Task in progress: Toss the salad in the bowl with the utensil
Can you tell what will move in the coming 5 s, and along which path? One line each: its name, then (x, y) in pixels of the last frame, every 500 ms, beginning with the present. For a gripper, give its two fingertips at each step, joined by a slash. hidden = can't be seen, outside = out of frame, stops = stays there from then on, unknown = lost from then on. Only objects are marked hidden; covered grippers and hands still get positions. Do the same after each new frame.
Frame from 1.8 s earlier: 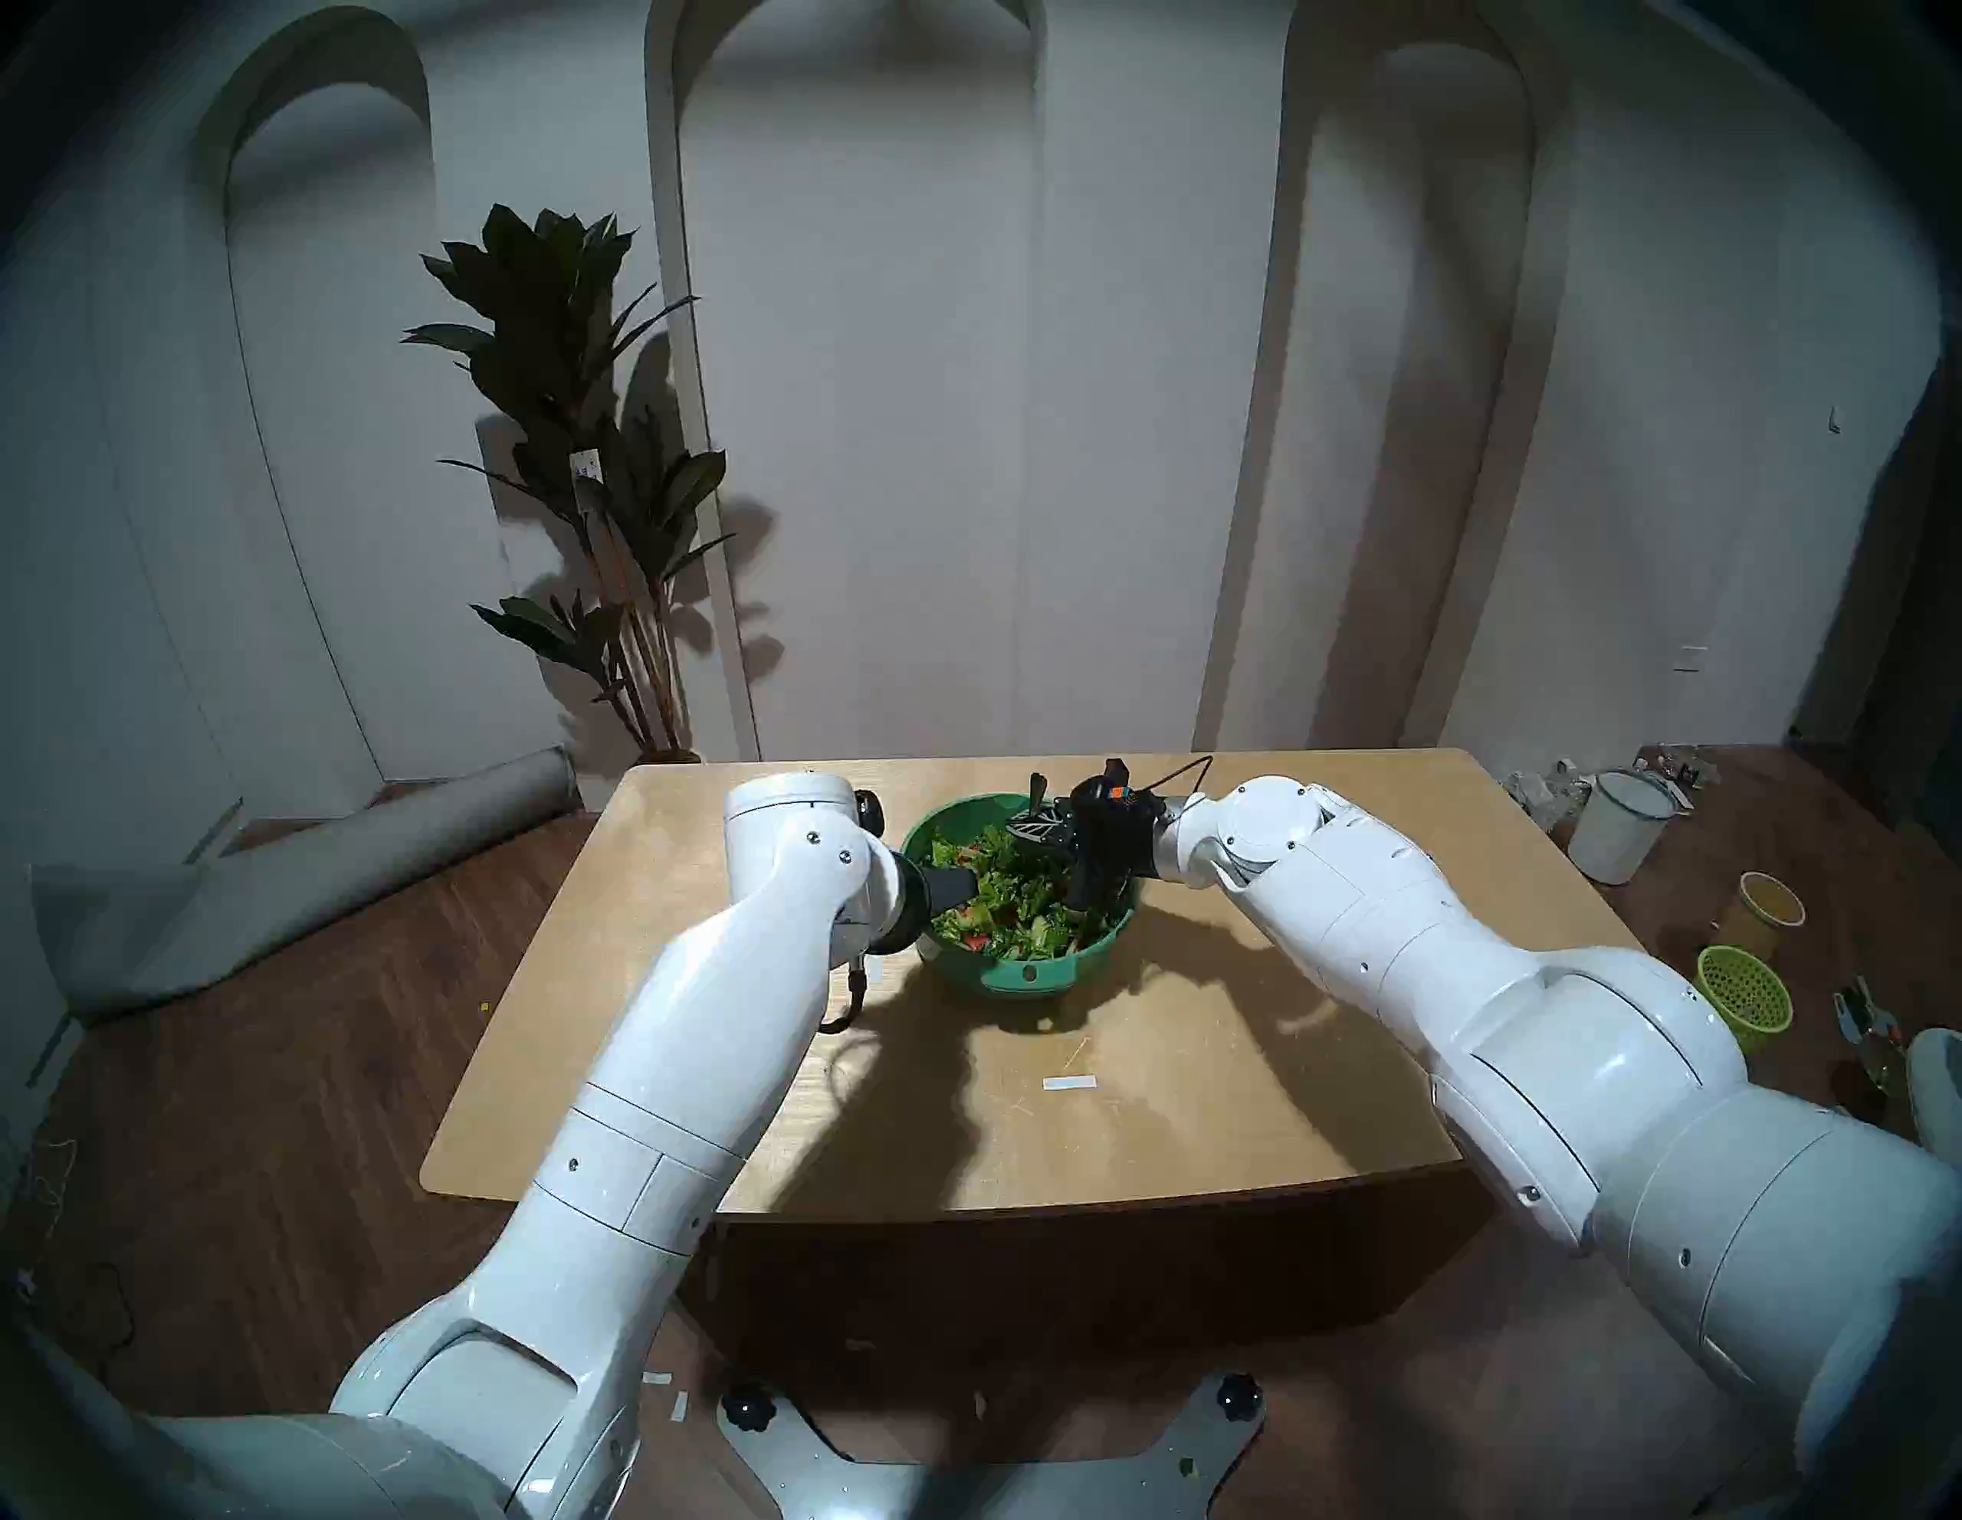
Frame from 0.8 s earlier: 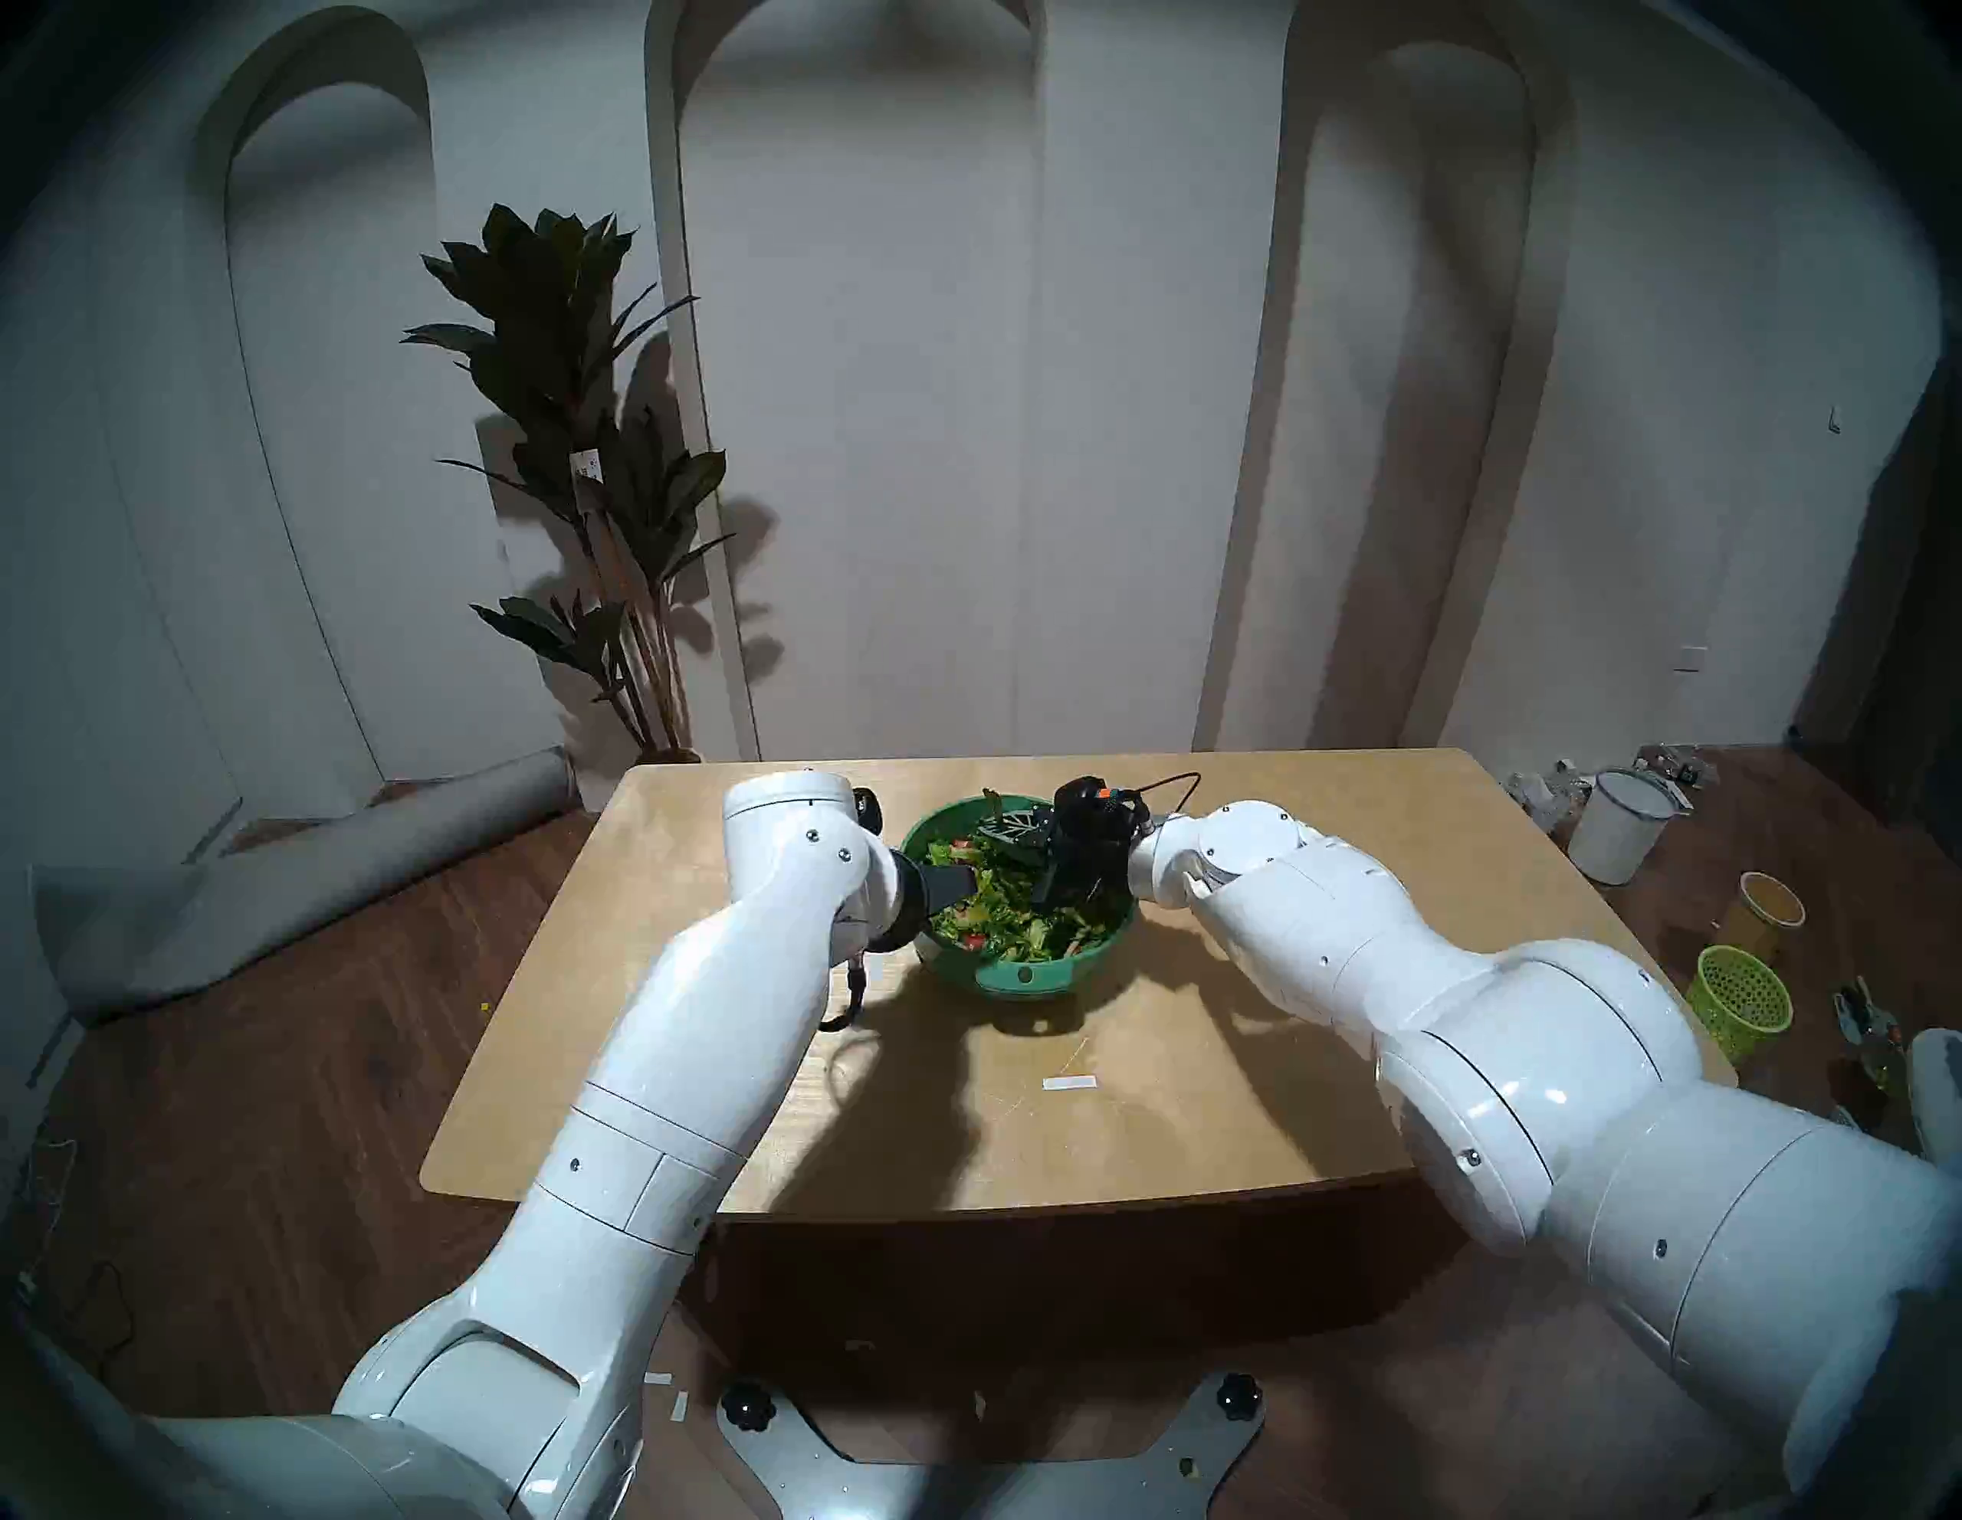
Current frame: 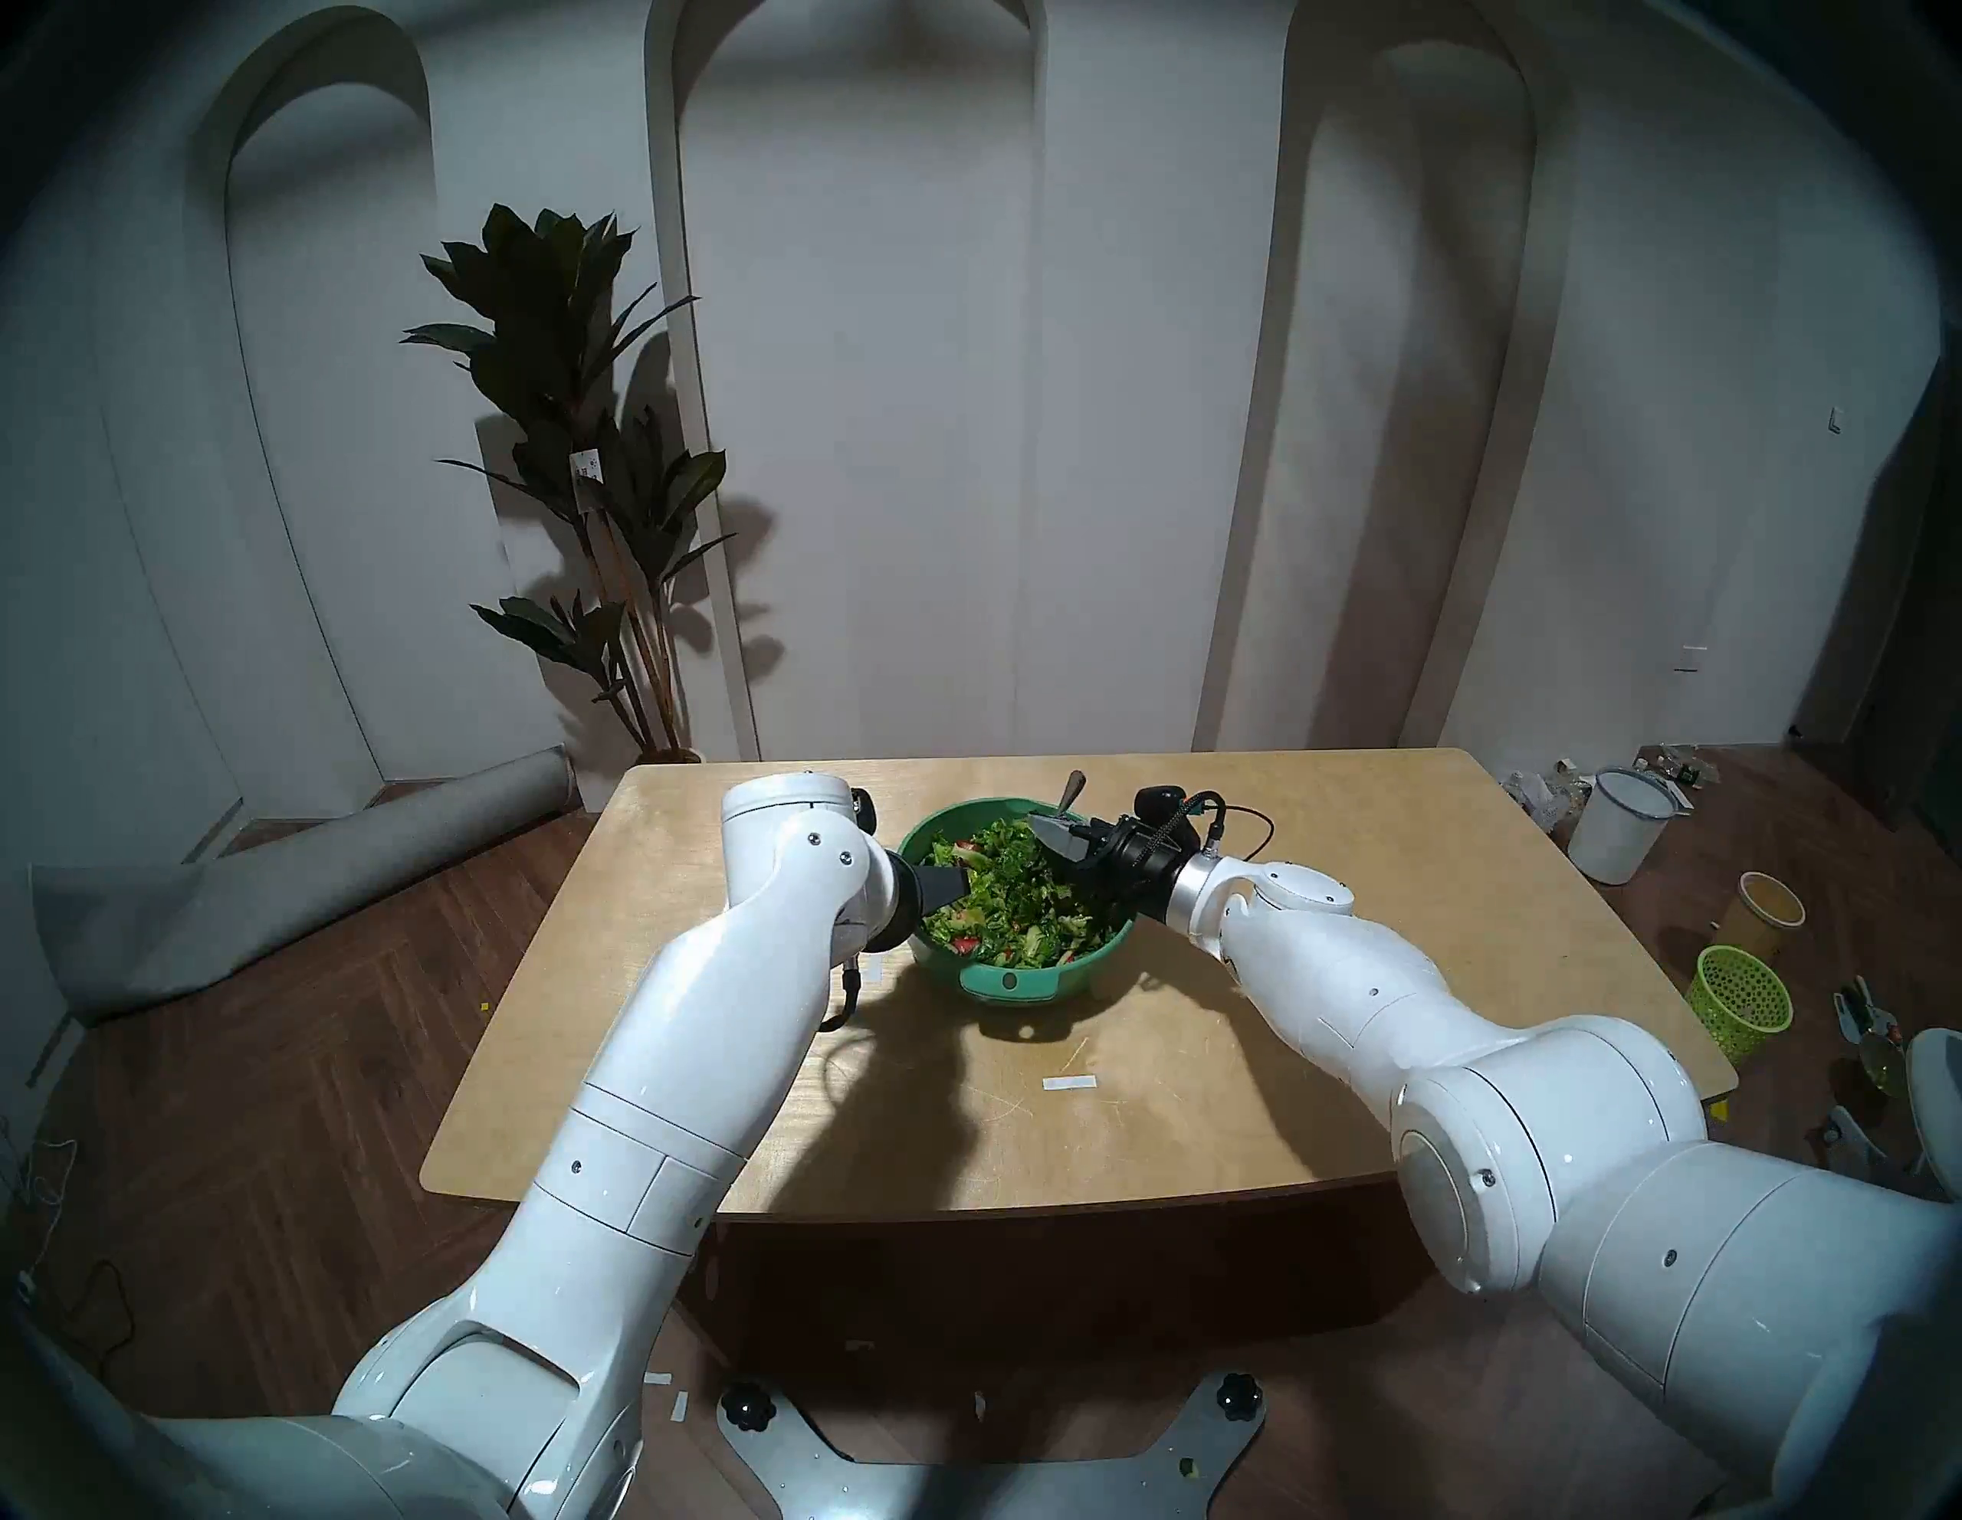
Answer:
metal spoon: (1039, 834) (1027, 827) (1006, 824) (1030, 828) (1054, 831) (1072, 831) (1064, 824) (1033, 840) (1018, 837) (1088, 809) (1139, 776)
robot's right gripper: (1016, 822)/(1015, 822) (1007, 806)/(1006, 806) (987, 799)/(985, 798) (987, 715)/(986, 715) (1017, 742)/(1016, 743) (1050, 819)/(1048, 820) (1030, 812)/(1028, 813) (998, 829)/(996, 830) (984, 828)/(982, 829) (1061, 787)/(1059, 787) (1114, 749)/(1112, 749)

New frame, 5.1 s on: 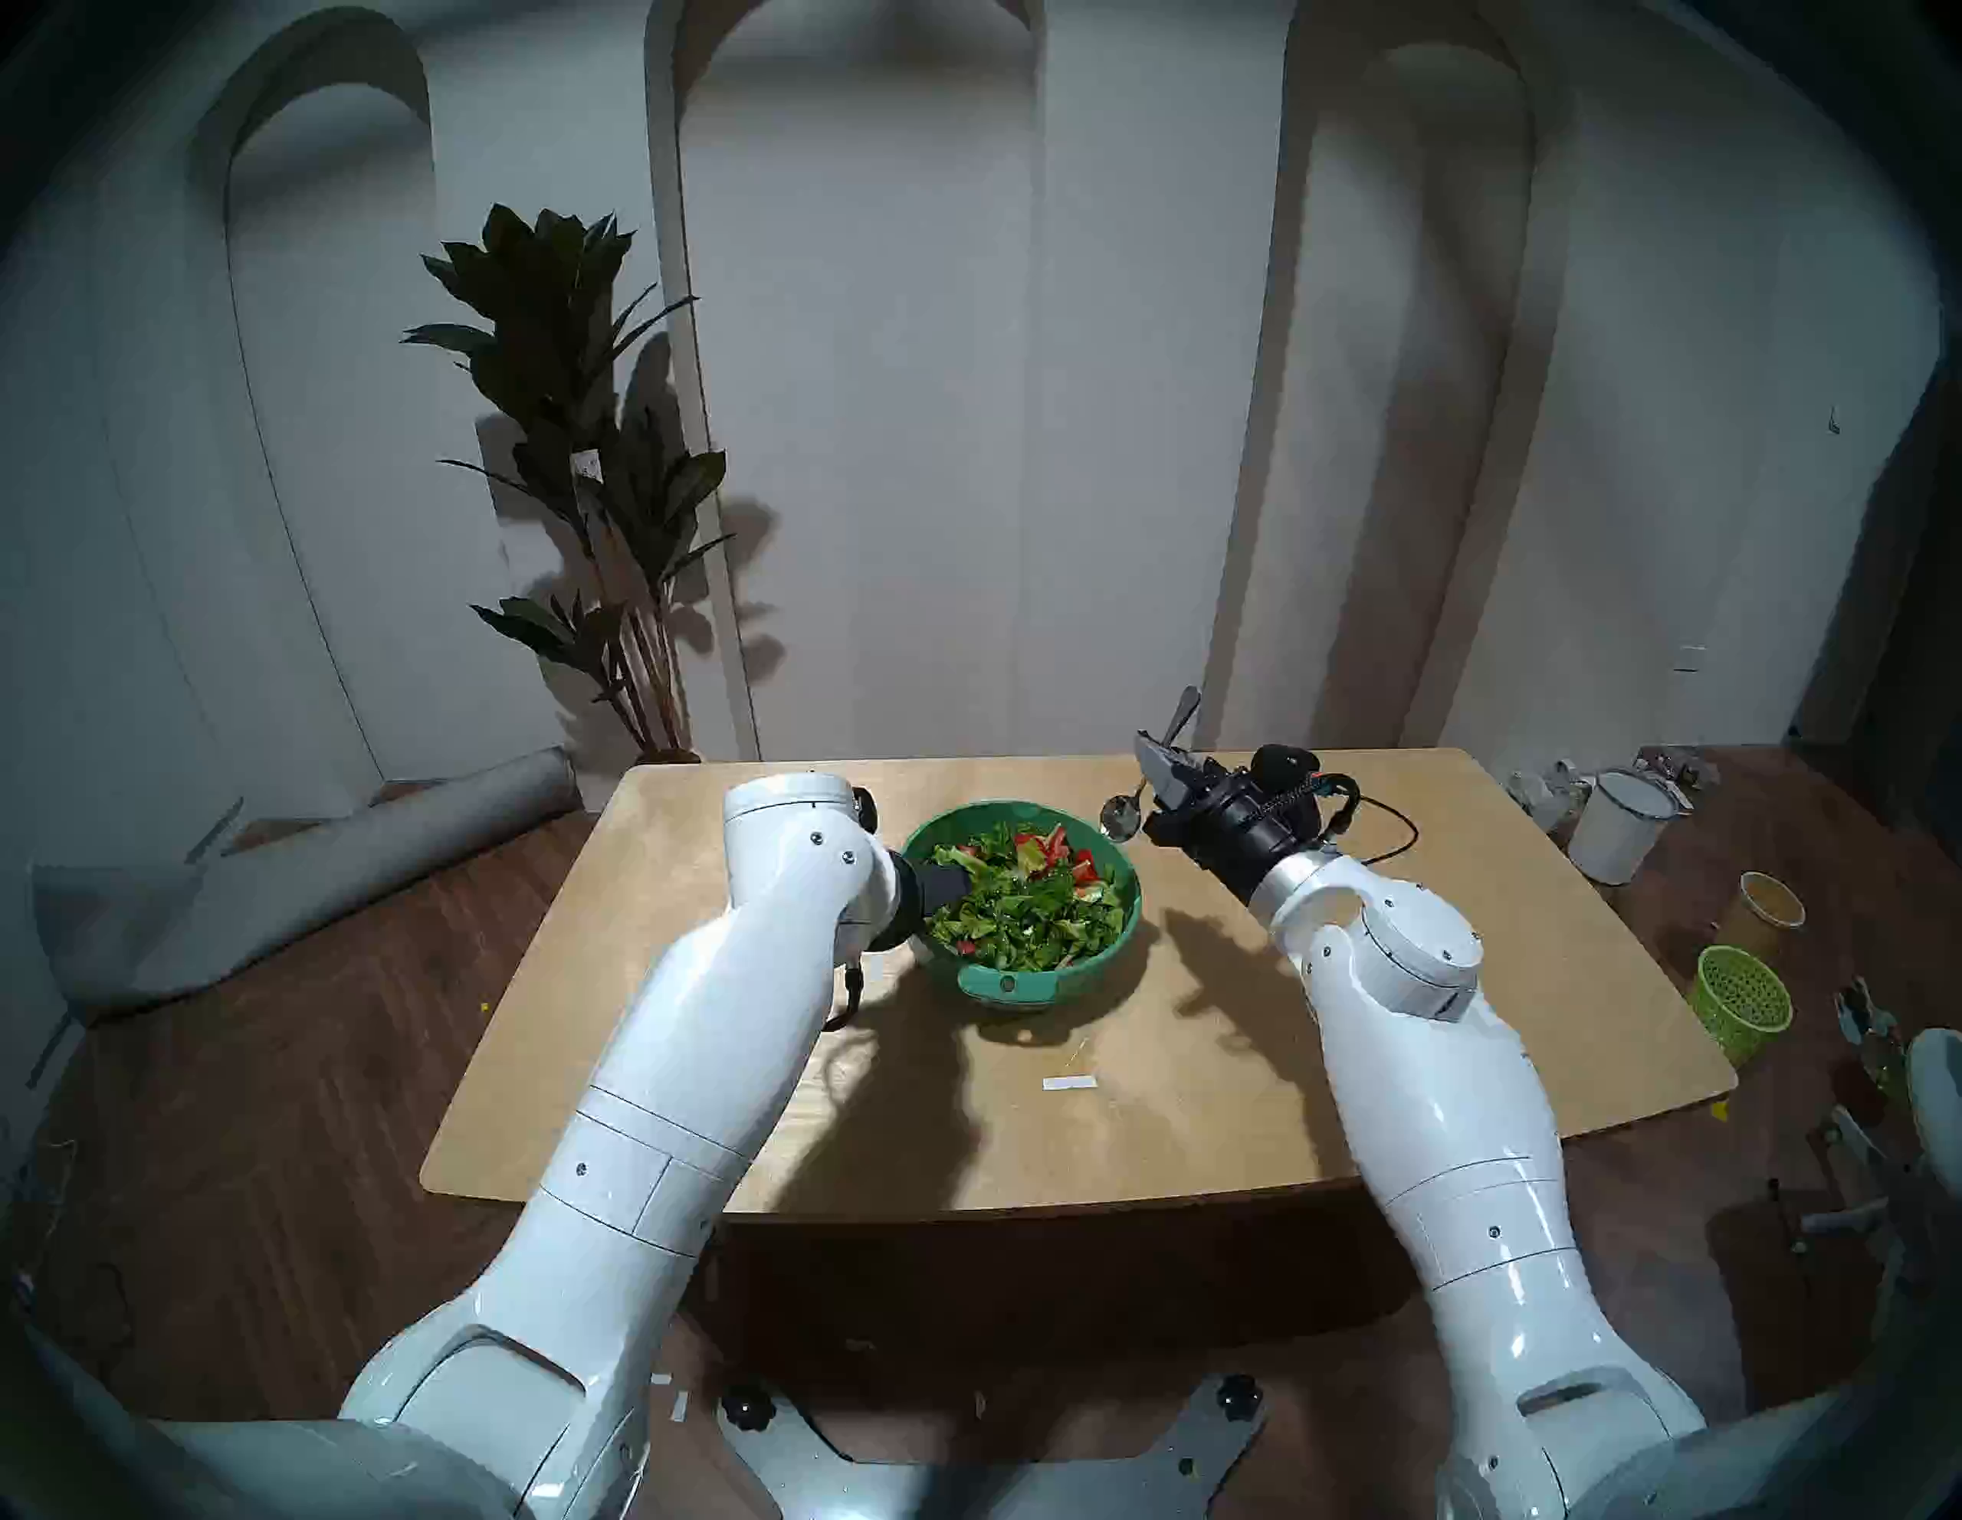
metal spoon: (1150, 769) (1171, 765) (1185, 765) (1189, 768) (1184, 779) (1183, 808) (1181, 837) (1168, 857) (1162, 875) stops
robot's left gripper: (898, 911)/(901, 911) (902, 911)/(904, 911) (912, 915)/(915, 915) (866, 919)/(950, 903) (699, 789)/(787, 755) (629, 813)/(712, 758) (628, 837)/(709, 779) stops
robot's right gripper: (1124, 739)/(1122, 740) (1147, 725)/(1145, 725) (1159, 737)/(1157, 737) (1161, 739)/(1159, 739) (1165, 740)/(1163, 740) (1164, 780)/(1162, 780) (1168, 807)/(1166, 806) (1153, 825)/(1152, 825) (1142, 867)/(1140, 867) (1149, 864)/(1147, 864) (1153, 852)/(1151, 852)

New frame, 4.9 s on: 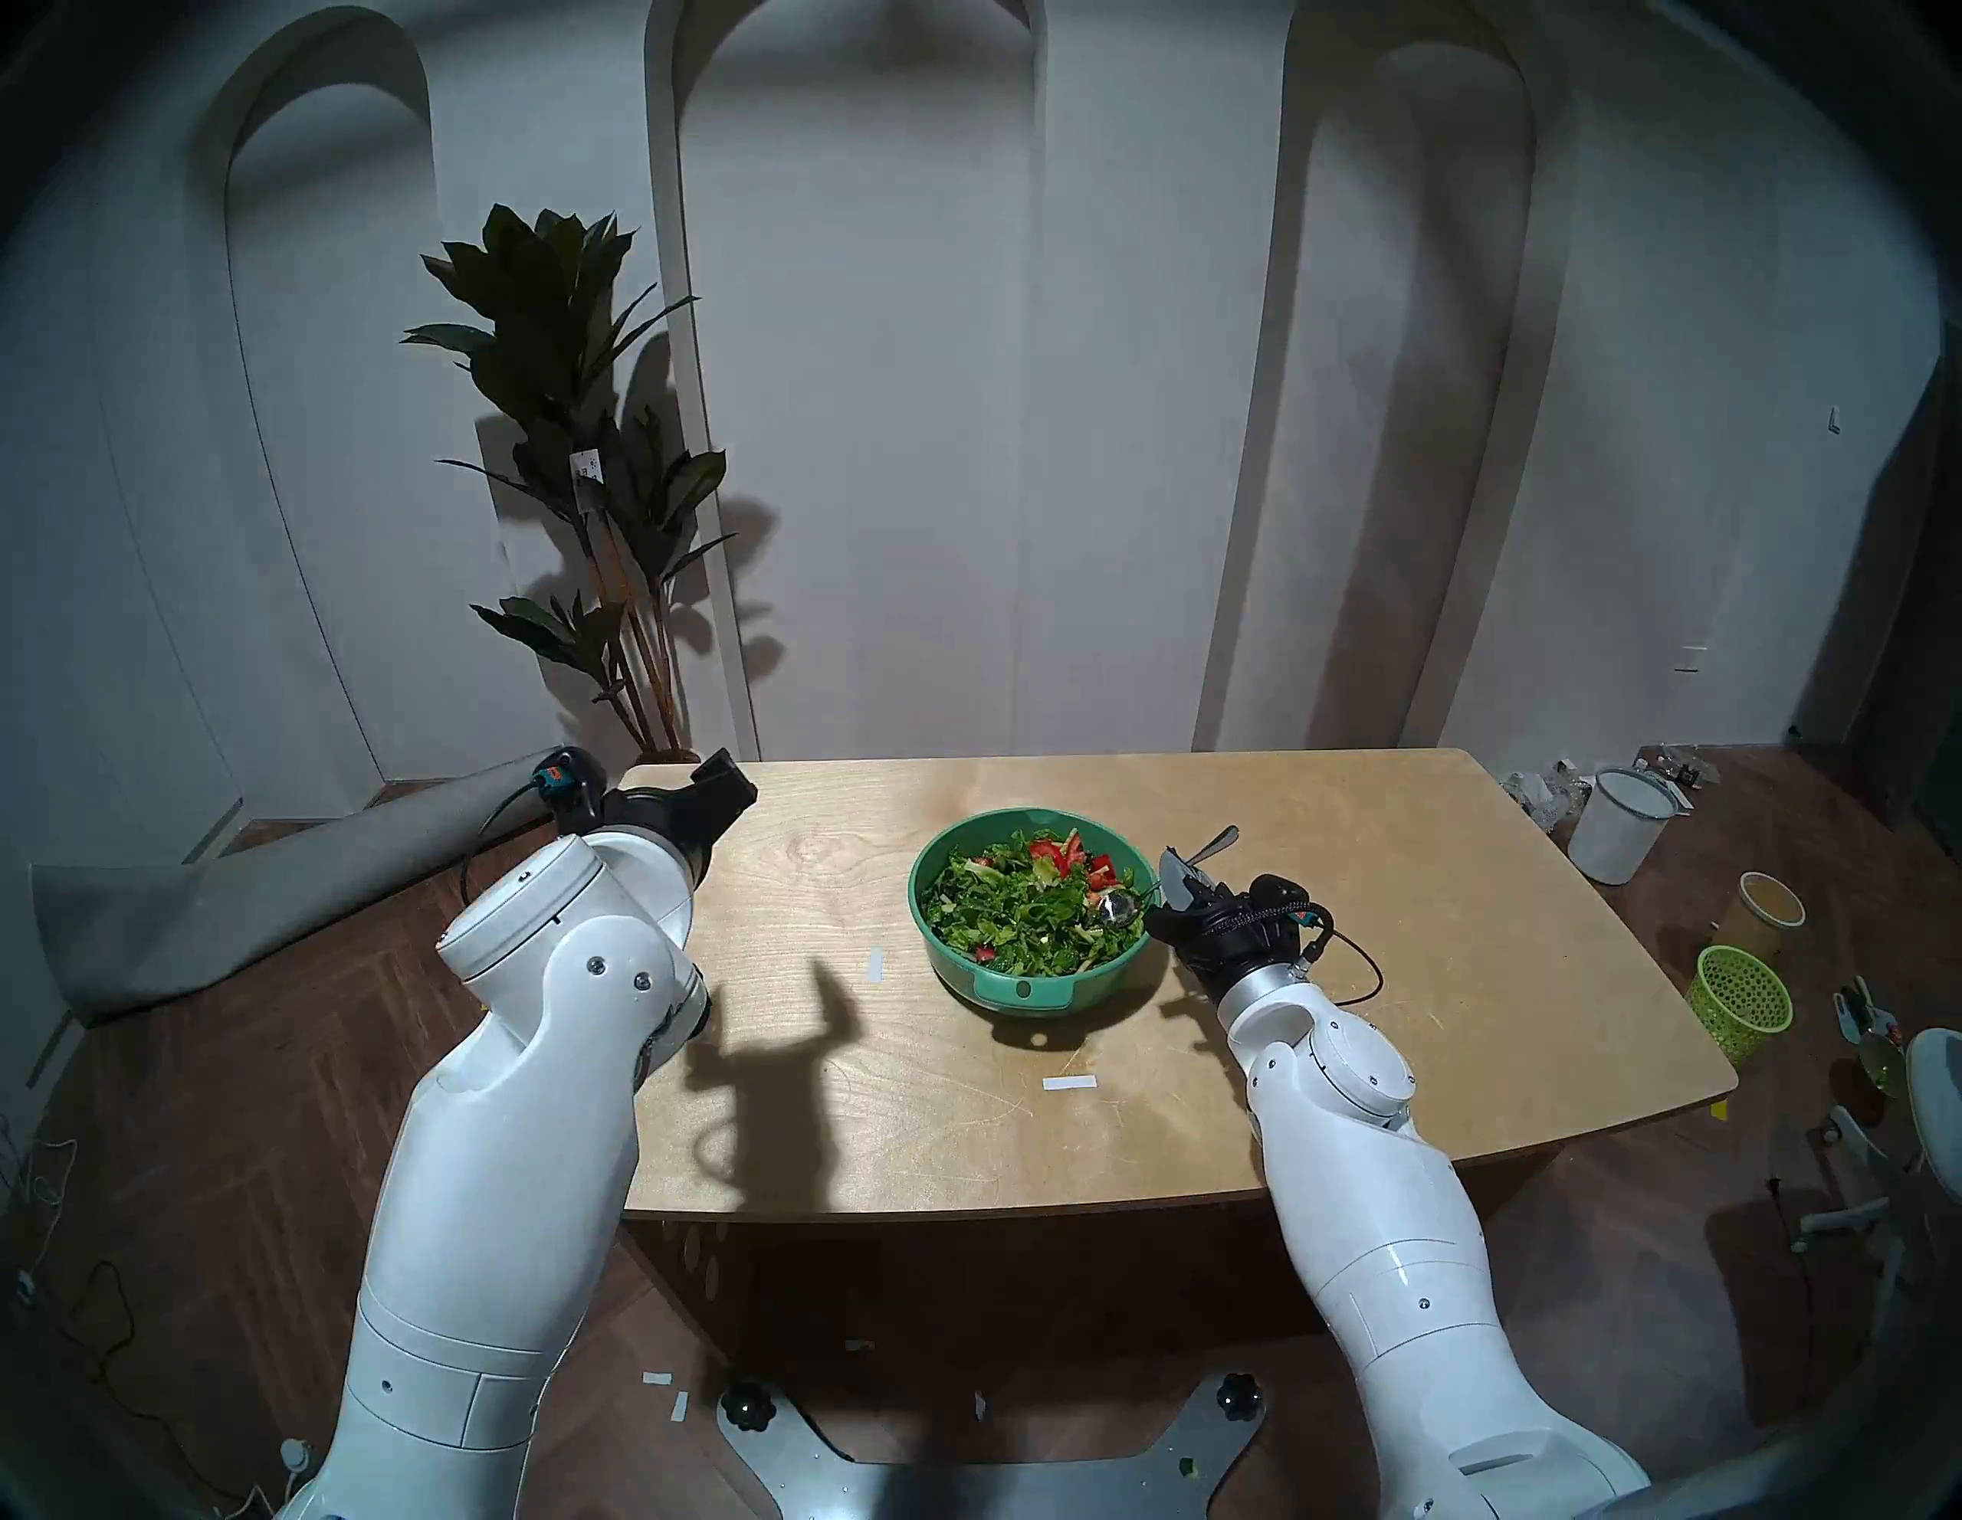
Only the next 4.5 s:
robot's left gripper: (624, 833)/(706, 774) (624, 832)/(706, 774) (624, 832)/(706, 774) (625, 832)/(706, 774) (625, 832)/(706, 774) (624, 833)/(706, 775) (624, 833)/(706, 775) (624, 832)/(706, 774) (631, 824)/(714, 769) (645, 838)/(737, 807)
robot's right gripper: (1154, 853)/(1152, 852) (1148, 856)/(1146, 856) (1146, 859)/(1138, 857) (1168, 855)/(1108, 845) (1229, 773)/(1165, 761) (1309, 617)/(1229, 622) (1402, 624)/(1304, 644) (1461, 780)/(1365, 786) (1481, 850)/(1379, 853) (1471, 861)/(1369, 864)

